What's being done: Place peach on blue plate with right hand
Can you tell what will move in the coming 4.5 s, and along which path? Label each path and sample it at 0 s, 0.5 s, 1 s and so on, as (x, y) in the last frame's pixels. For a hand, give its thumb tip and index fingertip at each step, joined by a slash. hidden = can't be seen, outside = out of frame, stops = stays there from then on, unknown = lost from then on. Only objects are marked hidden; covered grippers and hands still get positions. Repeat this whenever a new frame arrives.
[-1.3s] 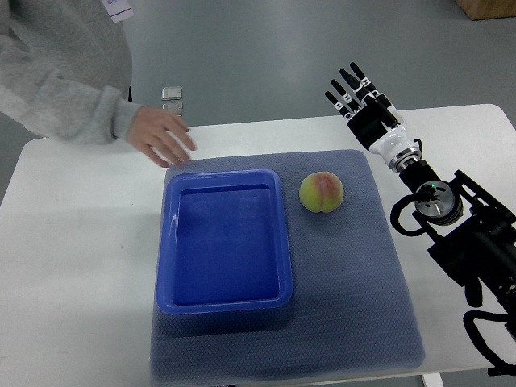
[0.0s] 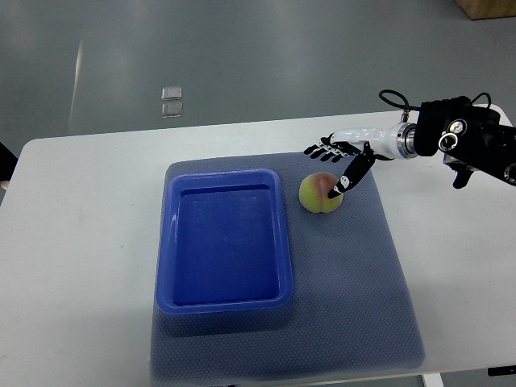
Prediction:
yellow-red peach: (321, 192) (320, 192) (323, 175) (329, 129) (290, 120) (219, 179) (201, 233) (211, 238) stops
black and white robot hand: (331, 195)/(306, 152) (326, 205)/(305, 161) (326, 192)/(305, 150) (332, 146)/(309, 109) (293, 138)/(267, 102) (222, 197)/(196, 164) (204, 249)/(180, 218) (229, 188)/(202, 140) (330, 122)/(299, 81) (404, 85)/(372, 52)

